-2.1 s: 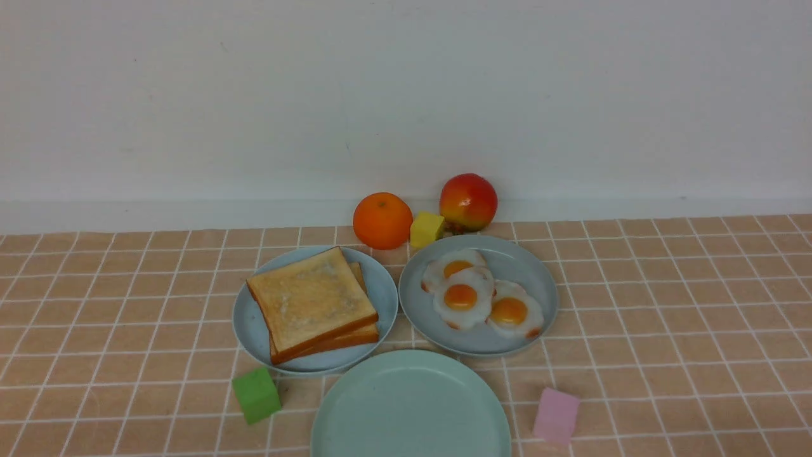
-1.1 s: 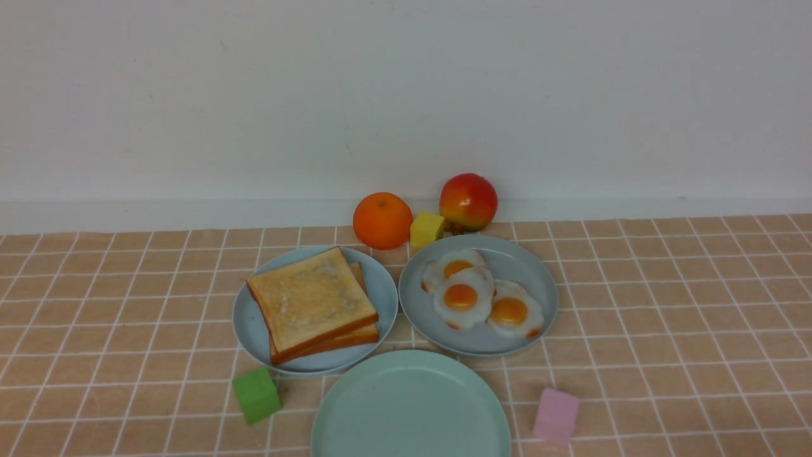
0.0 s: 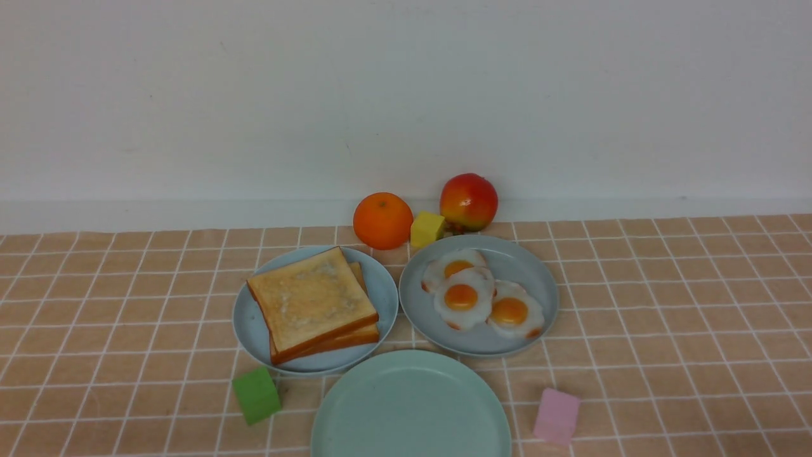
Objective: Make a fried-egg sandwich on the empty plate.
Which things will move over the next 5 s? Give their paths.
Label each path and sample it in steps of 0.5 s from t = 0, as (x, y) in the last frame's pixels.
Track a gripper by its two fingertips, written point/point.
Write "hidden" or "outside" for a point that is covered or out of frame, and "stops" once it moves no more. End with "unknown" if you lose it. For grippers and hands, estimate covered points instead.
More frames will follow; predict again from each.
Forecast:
toast slice: (312, 301) (312, 301) (312, 301) (313, 300) (315, 295) (317, 290) (353, 330) (421, 417) (417, 418) (412, 425) (412, 425)
robot's left gripper: outside outside outside (105, 359)/(134, 343) (248, 309)/(278, 293) (271, 317)/(288, 307) (294, 270)/(301, 266) (373, 415)/(381, 414) (349, 423)/(391, 416) (287, 305)/(323, 313) (292, 320)/(292, 320)
robot's right gripper: outside outside outside (695, 290)/(725, 297) (593, 371)/(619, 370) (603, 397)/(629, 394) (609, 402)/(635, 398) (610, 402)/(636, 398) (608, 370)/(643, 363) (517, 271)/(553, 277) (478, 280)/(507, 292)

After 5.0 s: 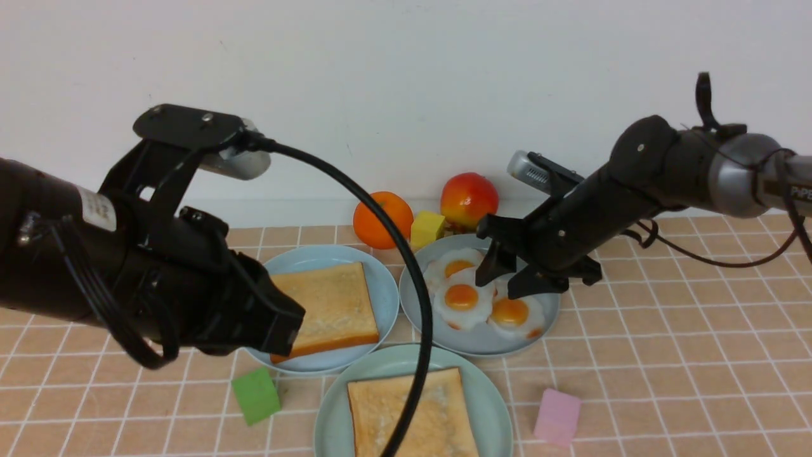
toast slice: (320, 311) (320, 311) (320, 311) (320, 311) (320, 311) (320, 311) (320, 311) (321, 311) (320, 288) (331, 278) (365, 331)
fried egg: (463, 297) (463, 295) (462, 292) (462, 289) (421, 394) (414, 425) (415, 429) (415, 429) (415, 429) (415, 429) hidden
robot's left gripper: (292, 320)/(292, 320) (294, 315)/(294, 315) (295, 314)/(295, 314) (285, 317)/(285, 317) (258, 323)/(259, 323) (272, 329)/(281, 330) (242, 313)/(291, 311) (259, 328)/(298, 312) (279, 329)/(295, 322) (274, 224)/(276, 223) (358, 423)/(360, 422)
robot's right gripper: (478, 280)/(507, 292) (475, 268)/(503, 282) (475, 282)/(489, 290) (486, 272)/(492, 275) (437, 358)/(444, 359) (421, 393)/(439, 394) (462, 359)/(495, 351) (534, 419)/(565, 406) (537, 422)/(568, 409) (546, 431)/(577, 416) (549, 437)/(580, 422)

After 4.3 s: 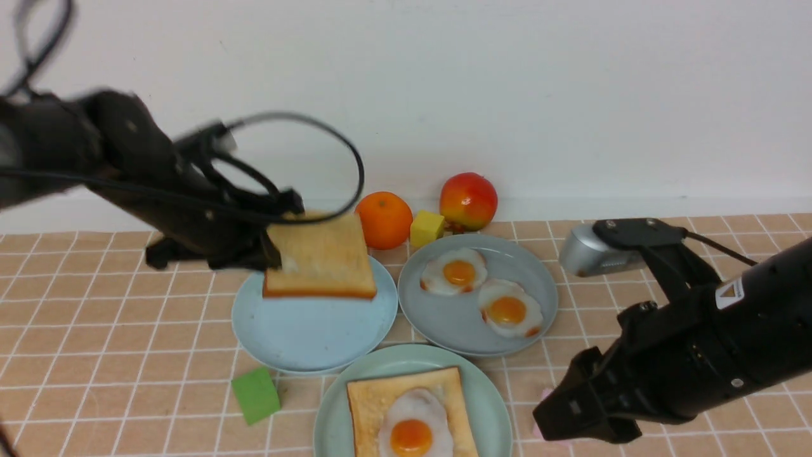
toast slice: (317, 256) (351, 310) (385, 363) (412, 406) stops
robot's left gripper: (273, 259)/(275, 258) (327, 370)/(329, 369) (362, 444)/(371, 440) (344, 443)/(392, 435) (280, 447)/(302, 447) outside outside outside outside stops
robot's right gripper: (542, 426)/(573, 412) (549, 436)/(580, 421) (551, 442)/(583, 428) (696, 390)/(719, 380) outside outside outside outside outside outside outside

